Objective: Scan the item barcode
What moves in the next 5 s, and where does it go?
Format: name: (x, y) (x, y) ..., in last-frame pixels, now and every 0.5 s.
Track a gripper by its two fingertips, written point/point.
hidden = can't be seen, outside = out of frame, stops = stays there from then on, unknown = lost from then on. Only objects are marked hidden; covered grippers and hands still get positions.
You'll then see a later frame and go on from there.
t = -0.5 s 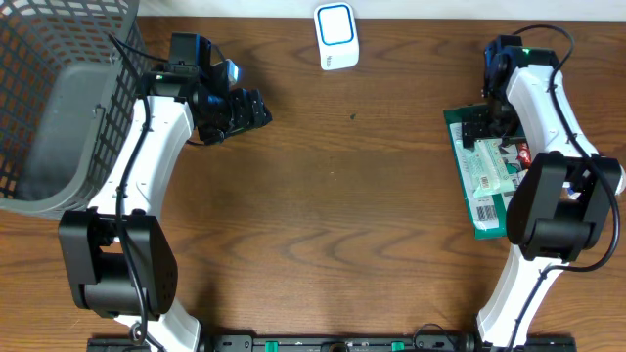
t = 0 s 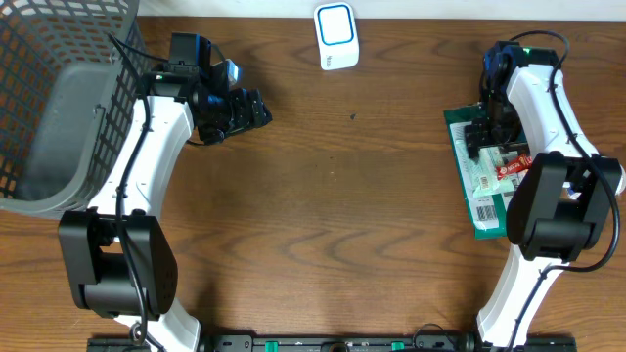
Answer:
robot's right gripper: (477, 162)/(524, 156) (469, 154)/(519, 147) (469, 154)/(518, 146) (471, 139)/(524, 131) (543, 141)/outside (597, 299)/outside (544, 245)/outside (492, 186)/(562, 187) (449, 199)/(504, 198) stops

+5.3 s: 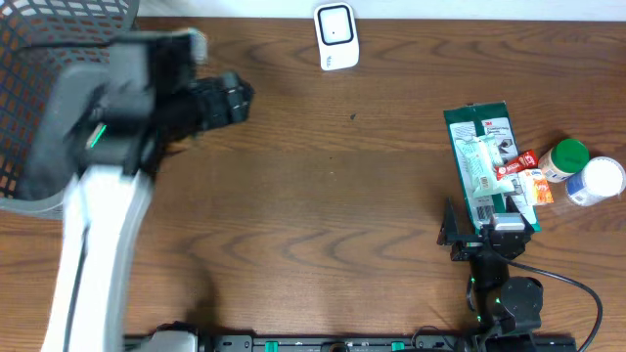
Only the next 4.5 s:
robot's left gripper: (202, 99)/(245, 88) (78, 179)/(138, 159) (85, 248)/(136, 226) (82, 199)/(128, 188) (136, 191)/(176, 181) (160, 205)/(200, 196) (163, 202)/(207, 198) stops

